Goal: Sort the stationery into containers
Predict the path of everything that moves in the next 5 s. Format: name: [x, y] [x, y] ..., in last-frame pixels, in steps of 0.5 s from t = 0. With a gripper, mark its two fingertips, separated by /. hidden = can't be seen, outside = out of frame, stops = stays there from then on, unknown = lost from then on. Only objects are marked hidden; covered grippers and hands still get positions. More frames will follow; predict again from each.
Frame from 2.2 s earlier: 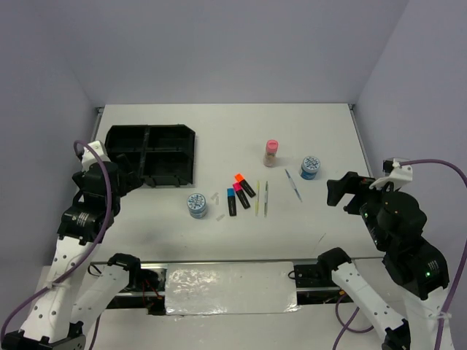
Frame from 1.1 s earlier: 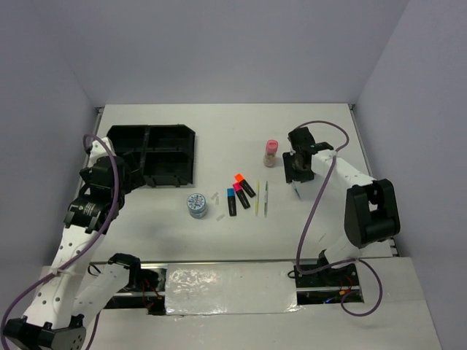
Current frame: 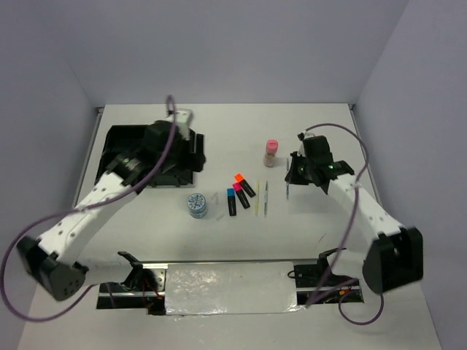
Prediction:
blue pen: [287, 179] [288, 181] [290, 187] [288, 190] [286, 191] [282, 192] [262, 197] [245, 204] [243, 204] [243, 202] [243, 200]
clear pen cap: [215, 195] [215, 195] [215, 195] [215, 195] [215, 195] [218, 190] [242, 155] [246, 167] [244, 167] [244, 168] [244, 172]
robot's left gripper: [178, 154]/[203, 159] [205, 184]/[217, 189] [206, 189]/[217, 193] [206, 190]/[216, 194] [210, 191]/[214, 193] [212, 192]/[213, 193] [245, 145]/[246, 145] [246, 160]/[247, 161] [245, 161]/[245, 162] stops
robot's right gripper: [287, 180]/[287, 180] [289, 180]/[289, 180] [290, 188]/[290, 188] [287, 190]/[287, 190] [285, 191]/[285, 191] [284, 192]/[284, 192] [259, 199]/[259, 199] [243, 204]/[243, 204] [242, 201]/[242, 201] [243, 200]/[243, 200] [243, 197]/[243, 197]

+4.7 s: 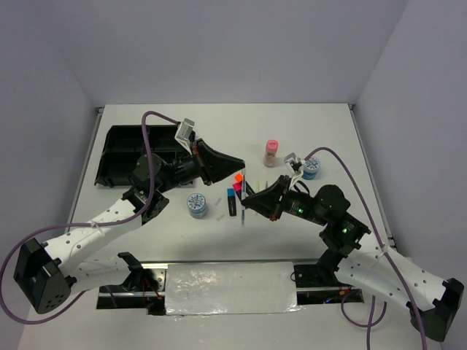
blue pen: [243, 202] [244, 198] [242, 184] [241, 182] [238, 184] [237, 184] [236, 184] [229, 176] [228, 176] [235, 172] [232, 169]
clear pen cap: [244, 168] [244, 175] [241, 161] [239, 159] [236, 161] [235, 161] [234, 161] [226, 153] [224, 154] [233, 149] [230, 146]
robot's left gripper: [244, 162]/[244, 163] [245, 168]/[245, 168] [245, 172]/[248, 177] [246, 174]/[246, 175] [241, 170]/[244, 182] [235, 143]/[242, 154] [241, 156]/[241, 157] [235, 148]/[235, 148] [230, 152]/[230, 152] [237, 161]/[243, 166] [236, 163]/[238, 164]
robot's right gripper: [242, 200]/[242, 200] [243, 196]/[243, 196] [241, 184]/[241, 184] [238, 184]/[240, 181] [229, 188]/[230, 187] [228, 188]/[229, 186] [229, 188]/[230, 186] [222, 175]/[224, 174] [223, 178]/[225, 177] [230, 177]/[230, 175] [224, 176]/[225, 173]

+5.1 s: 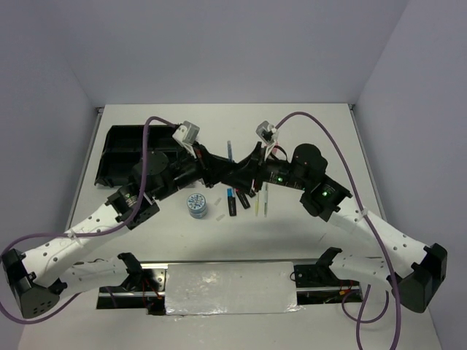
blue pen: [231, 169] [162, 145] [162, 153] hidden hidden hidden hidden hidden hidden hidden hidden
green pen: [266, 198] [266, 198] [266, 198] [266, 198] [266, 198] [268, 200] [274, 194] [280, 190] [280, 193] [278, 196] [260, 203]
clear pen cap: [229, 146] [147, 131] hidden hidden hidden hidden hidden hidden hidden hidden hidden
clear pen cap: [217, 201] [217, 201] [217, 201] [217, 201] [217, 201] [217, 201] [217, 201] [217, 201] [217, 201] [219, 198] [236, 176]
robot's left gripper: [234, 161]/[236, 163] [157, 140]/[159, 138] [156, 150]/[158, 147] [150, 149]/[161, 132] [147, 154]/[168, 145] [159, 170]/[183, 170] [203, 182]/[223, 190] [213, 191]/[223, 196] [213, 198]/[221, 202] [215, 200]/[217, 201] [240, 167]/[242, 167]
robot's right gripper: [221, 179]/[226, 171] [227, 179]/[246, 172] [236, 183]/[253, 175] [238, 190]/[259, 187] [260, 193]/[273, 194] [266, 197]/[270, 197] [275, 189]/[275, 189] [281, 190]/[281, 190] [281, 192]/[281, 192] [280, 194]/[280, 194] [259, 202]/[259, 202]

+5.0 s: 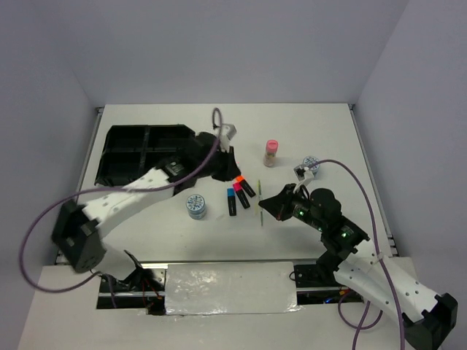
green pen: [260, 203] [251, 204] [249, 204] [251, 202] [250, 201] [249, 200] stops
clear pen cap: [236, 176] [244, 169] [248, 169] [249, 170] [249, 170] [249, 169] [248, 168] stops
robot's left gripper: [238, 173]/[240, 173] [245, 166]/[246, 167] [249, 169]/[250, 170] [249, 171]/[250, 171] [250, 171]/[250, 172] [248, 168]/[249, 169] stops
robot's right gripper: [260, 202]/[260, 202] [250, 202]/[250, 202] [248, 203]/[248, 203] [249, 201]/[249, 201] [249, 199]/[249, 199] [248, 200]/[248, 200] [250, 199]/[250, 199] [248, 197]/[248, 197] stops

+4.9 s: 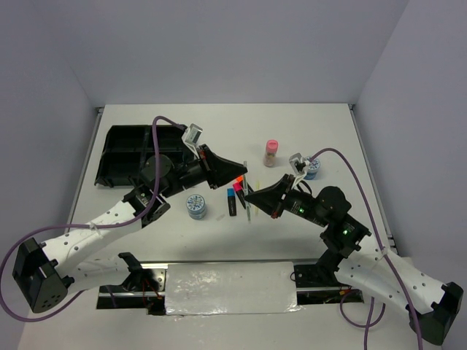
green pen: [247, 197] [247, 197] [247, 197] [247, 196] [247, 194] [246, 188] [244, 182] [239, 183] [239, 186] [240, 187] [235, 183]
clear pen cap: [245, 167] [244, 164] [243, 161] [244, 163] [244, 165] [243, 163] [242, 158] [238, 160] [238, 163] [238, 164] [233, 160]
robot's left gripper: [246, 167]/[246, 168] [243, 165]/[244, 166] [243, 162]/[244, 163] [244, 164]/[245, 165] [244, 166]/[245, 167] [244, 165]/[245, 166] [247, 167]/[248, 167] [246, 174]/[246, 175] [238, 155]/[245, 167] [241, 158]/[244, 163] [241, 158]/[241, 158]
robot's right gripper: [246, 195]/[246, 195] [246, 195]/[246, 195] [246, 196]/[246, 196] [246, 195]/[246, 195] [247, 193]/[247, 193] [246, 185]/[246, 185] [242, 179]/[242, 179] [234, 185]/[235, 183] [233, 187]/[234, 185] [234, 189]/[234, 187] [230, 180]/[231, 179]

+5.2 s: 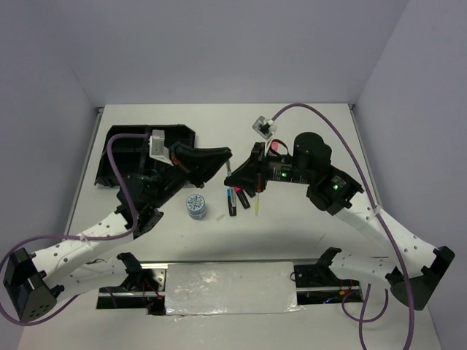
green pen: [231, 179] [232, 178] [224, 172] [174, 156] [164, 152] [170, 170] [170, 171] [170, 171] hidden hidden [170, 171]
yellow pen: [257, 198] [257, 198] [257, 198] [257, 198] [257, 198] [257, 198] [257, 198] [257, 197] [259, 195] [271, 186] [286, 190]
robot's left gripper: [234, 157]/[234, 157] [237, 161]/[242, 165] [236, 161]/[237, 162] [158, 138]/[159, 137] [156, 143]/[159, 139] [152, 150]/[163, 133] [148, 139]/[168, 128] [155, 164]/[176, 159] [167, 166]/[190, 166] [211, 188]/[229, 198] [217, 206]/[226, 212]
robot's right gripper: [225, 177]/[226, 176] [224, 181]/[225, 179] [222, 181]/[231, 168] [247, 185]/[267, 179] [244, 197]/[261, 189] [242, 193]/[262, 188] [255, 194]/[265, 195] [256, 199]/[262, 199] [259, 194]/[261, 194] [272, 186]/[272, 186] [287, 189]/[287, 189]

